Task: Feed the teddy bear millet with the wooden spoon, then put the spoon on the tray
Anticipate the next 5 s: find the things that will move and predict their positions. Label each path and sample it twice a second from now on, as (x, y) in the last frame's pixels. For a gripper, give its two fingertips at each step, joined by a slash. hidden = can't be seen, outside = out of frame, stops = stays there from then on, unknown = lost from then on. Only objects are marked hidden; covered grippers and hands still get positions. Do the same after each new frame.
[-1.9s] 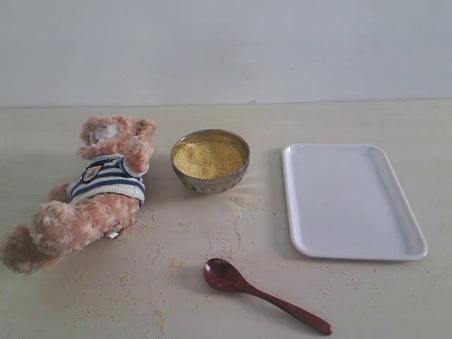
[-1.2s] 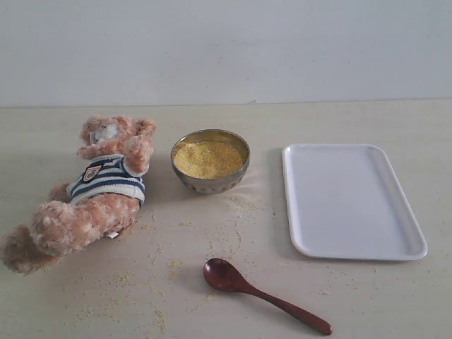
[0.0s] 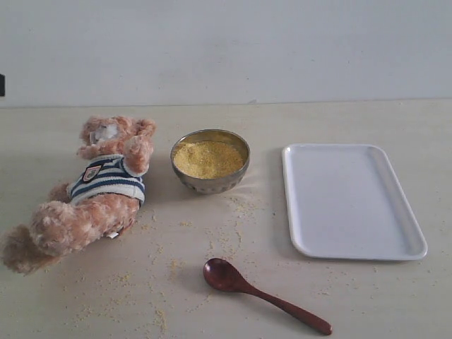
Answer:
teddy bear in striped sweater: (90, 195) (90, 195) (90, 195) (90, 195) (100, 190) (105, 188) (110, 186) (110, 183) (88, 165) (77, 168) (77, 181)
robot's left gripper: outside (9, 141)/(10, 139) (44, 194)/(51, 174) (66, 204)/(78, 177) (82, 207)/(103, 185) (91, 193)/(110, 170) (104, 201)/(128, 182) (112, 192)/(120, 186) (77, 166)/(83, 159) (72, 173)/(78, 165) (69, 188)/(76, 182)

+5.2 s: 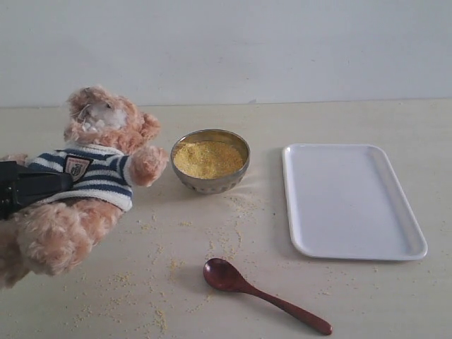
teddy bear in striped sweater: (78, 184) (77, 183) (75, 189) (73, 194) (73, 196) stops
robot's left gripper: (69, 186)/(76, 180) (68, 184)/(75, 178) (68, 184)/(75, 178) (60, 193)/(69, 188) (61, 196)/(70, 191) stops
robot's right gripper: outside outside outside outside (369, 78)/(370, 78) (272, 232)/(273, 231) (288, 314)/(296, 300) (280, 307)/(297, 275) (275, 316)/(292, 284) (275, 320)/(294, 292) (278, 318)/(298, 291)

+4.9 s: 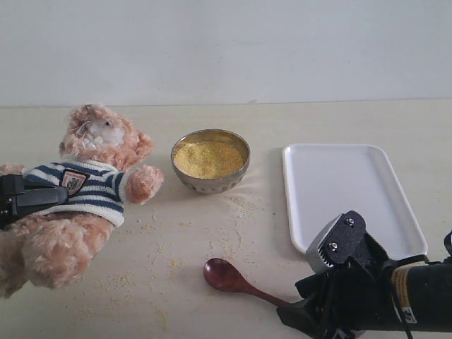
dark wooden spoon: (257, 292) (259, 290) (266, 271) (280, 237) (293, 203) (340, 99) (345, 33) (332, 39) (292, 83) (251, 131) (233, 144)
robot's right gripper: (279, 317)/(299, 291) (267, 326)/(286, 295) (276, 312)/(282, 304) (287, 292)/(294, 285) (284, 253)/(291, 246) (348, 114)/(357, 112) (368, 33)/(374, 32) (367, 31)/(371, 21) (294, 67)/(290, 57) (260, 119)/(255, 111) (245, 136)/(241, 128)

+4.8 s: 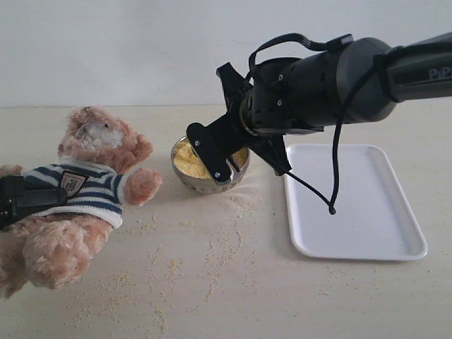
teddy bear in striped sweater: (73, 199) (73, 199) (73, 199) (73, 200) (73, 201) (73, 201) (73, 202) (73, 202) (74, 203) (79, 208) (82, 210)
dark wooden spoon: (235, 143) (230, 148) (226, 149) (227, 153) (229, 157) (230, 161) (237, 159) (236, 147) (226, 134) (224, 133) (219, 133)
robot's left gripper: (60, 199)/(69, 194) (60, 199)/(69, 194) (60, 199)/(69, 194) (60, 200)/(70, 196) (60, 200)/(70, 196) (60, 200)/(70, 196) (61, 201)/(70, 197) (60, 202)/(70, 197) (60, 202)/(70, 197) (66, 207)/(75, 200) (69, 211)/(79, 206)
robot's right gripper: (246, 132)/(242, 124) (244, 146)/(240, 137) (242, 153)/(239, 144) (239, 159)/(238, 150) (238, 166)/(237, 157) (247, 165)/(248, 157) (246, 170)/(248, 161) (248, 160)/(251, 153) (231, 142)/(236, 137) (231, 140)/(235, 136) (229, 136)/(234, 133)

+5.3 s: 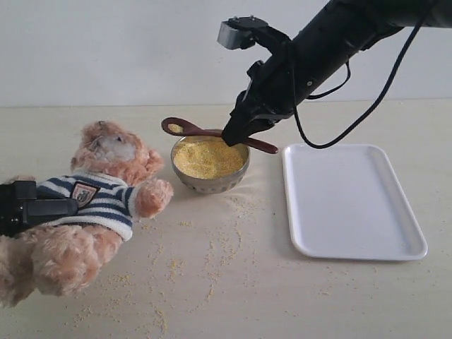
dark wooden spoon: (213, 134) (162, 139) (152, 141) (148, 142) (148, 132) (145, 129) (142, 133) (146, 124) (181, 94) (222, 93) (255, 117)
robot's right gripper: (223, 139)/(228, 136) (174, 146)/(179, 141) (164, 150)/(167, 142) (162, 149)/(163, 139) (165, 135)/(163, 124) (159, 123)/(155, 112) (163, 135)/(159, 125) (155, 132)/(152, 121) (205, 100)/(207, 89) (244, 88)/(249, 81) (266, 126)/(269, 119)

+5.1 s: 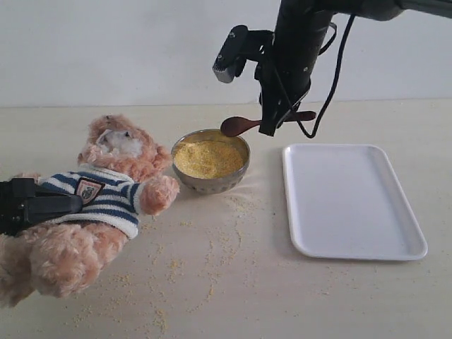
dark wooden spoon: (262, 122) (245, 136) (233, 147) (228, 155) (229, 151) (232, 145) (230, 132) (221, 108) (197, 96) (168, 115) (160, 126)
robot's right gripper: (270, 128)/(273, 121) (247, 145)/(248, 138) (240, 153)/(242, 146) (233, 163)/(237, 157) (247, 157)/(251, 151) (236, 158)/(241, 153) (238, 143)/(242, 140) (233, 123)/(237, 120) (212, 97)/(217, 94) (163, 135)/(167, 129) (178, 129)/(181, 121)

